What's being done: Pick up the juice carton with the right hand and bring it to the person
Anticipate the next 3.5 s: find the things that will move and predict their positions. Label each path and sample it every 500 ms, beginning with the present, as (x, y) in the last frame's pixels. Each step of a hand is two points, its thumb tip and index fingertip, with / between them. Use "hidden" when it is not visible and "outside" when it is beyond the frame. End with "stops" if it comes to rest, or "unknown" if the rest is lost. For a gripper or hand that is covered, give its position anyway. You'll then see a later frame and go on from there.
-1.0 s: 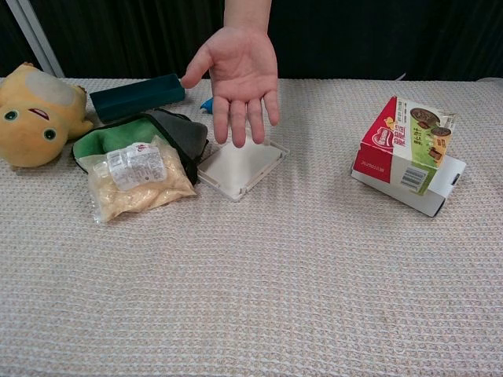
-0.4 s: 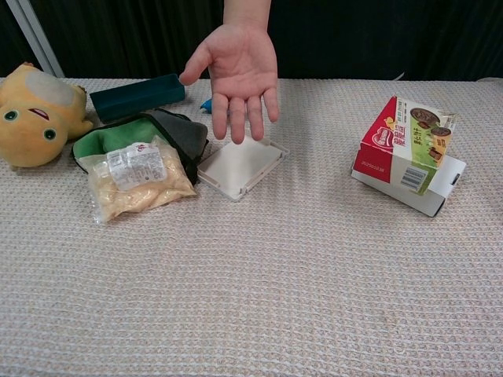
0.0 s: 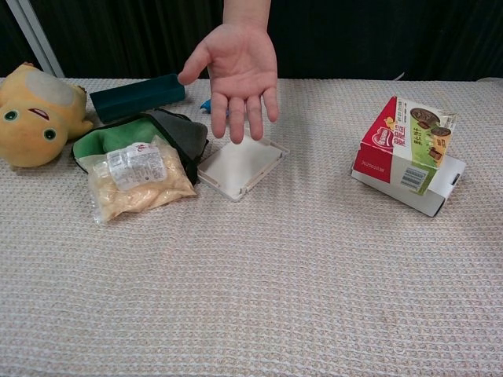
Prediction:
red and green carton: (404, 144) (404, 144) (399, 141) (396, 136) (368, 77) (265, 31) (237, 54) (239, 57)
hand (human) on the left: (182, 81)/(219, 137) (179, 79)/(216, 135) (179, 79)/(215, 135) (181, 80)/(217, 135) (186, 83)/(223, 137) (197, 82)/(237, 136) (189, 69)/(224, 110) (187, 73)/(220, 112)
right hand (five-fingered robot): outside (489, 148)/(411, 81) (435, 162)/(358, 105) (422, 163)/(357, 116) (393, 108)/(329, 50) (297, 66)/(220, 2) (271, 102)/(191, 24) outside

